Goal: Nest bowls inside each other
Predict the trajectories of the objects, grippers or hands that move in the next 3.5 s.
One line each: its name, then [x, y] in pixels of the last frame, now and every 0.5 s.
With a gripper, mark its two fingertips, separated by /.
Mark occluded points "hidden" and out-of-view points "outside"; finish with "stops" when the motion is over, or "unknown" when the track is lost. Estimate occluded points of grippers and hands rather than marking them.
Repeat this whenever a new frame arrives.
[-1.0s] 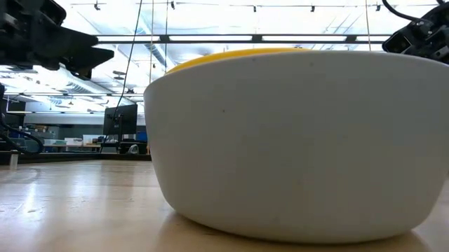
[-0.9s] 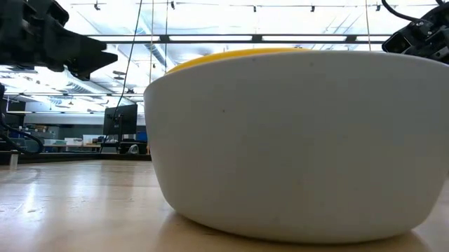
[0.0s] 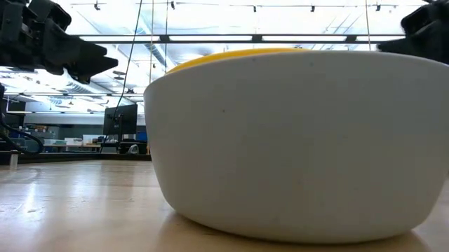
robot's left gripper: [116, 63]/[104, 53] [116, 65]/[106, 54] [117, 63]/[105, 55] [107, 58]/[86, 49] stops
robot's right gripper: [379, 33]/[361, 46] [360, 53]/[350, 62] stops

